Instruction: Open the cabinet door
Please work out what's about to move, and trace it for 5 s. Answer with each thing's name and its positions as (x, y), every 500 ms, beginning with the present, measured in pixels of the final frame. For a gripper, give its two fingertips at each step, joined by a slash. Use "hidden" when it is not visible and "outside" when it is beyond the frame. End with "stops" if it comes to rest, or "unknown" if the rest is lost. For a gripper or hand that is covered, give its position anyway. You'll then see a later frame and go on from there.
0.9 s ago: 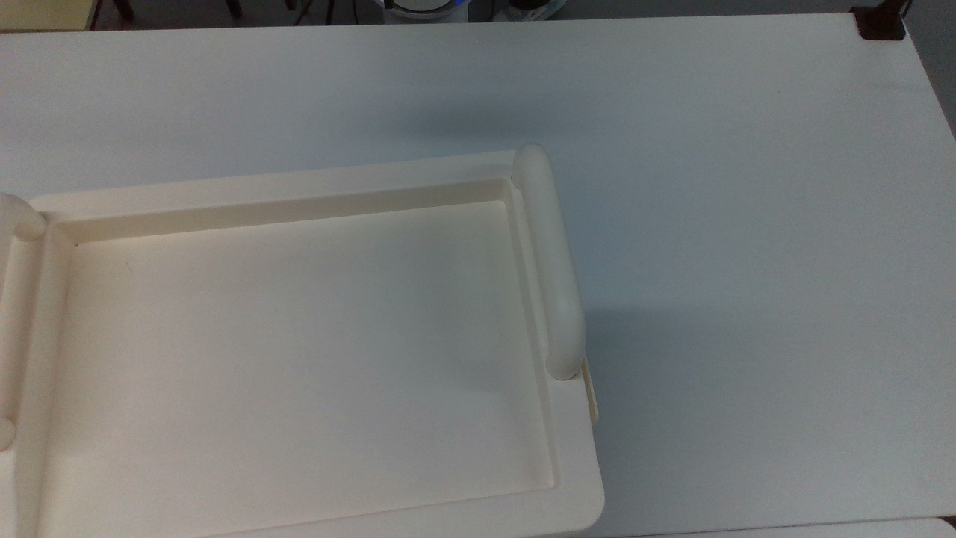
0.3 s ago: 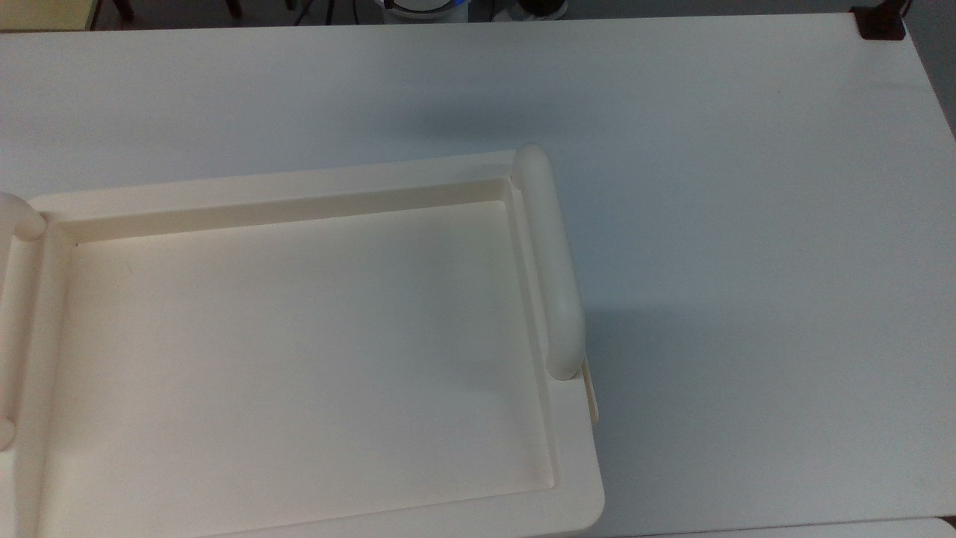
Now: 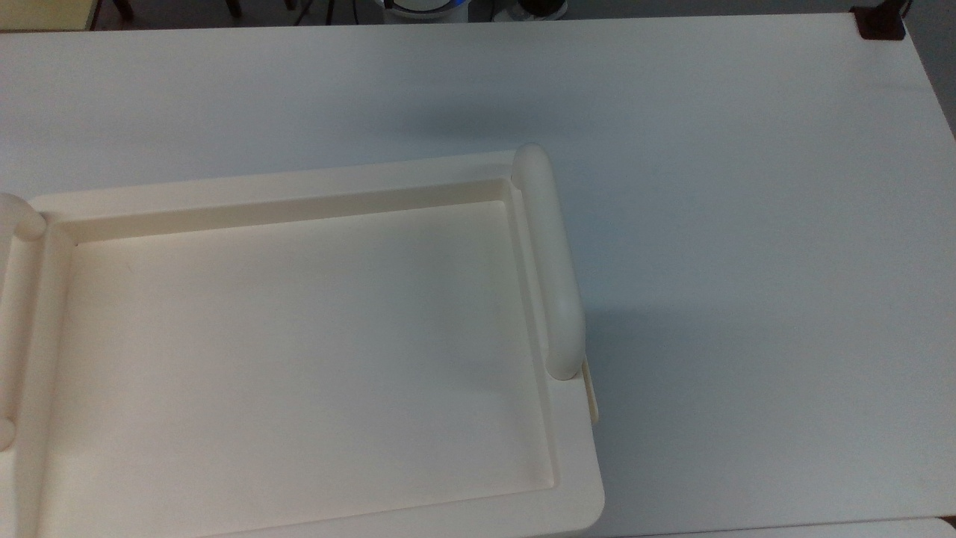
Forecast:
cream cabinet door: hidden hidden hidden hidden hidden hidden hidden hidden (309, 214) (290, 186) (232, 146)
gripper: (300, 4)/(388, 3) (299, 6)/(388, 2) (286, 48)/(374, 29) (340, 126)/(397, 113) (413, 160)/(447, 152) (441, 196)/(475, 188) (436, 223)/(469, 216) (448, 223)/(464, 220) (437, 182)/(453, 178) (387, 121)/(411, 115) (210, 35)/(278, 27)

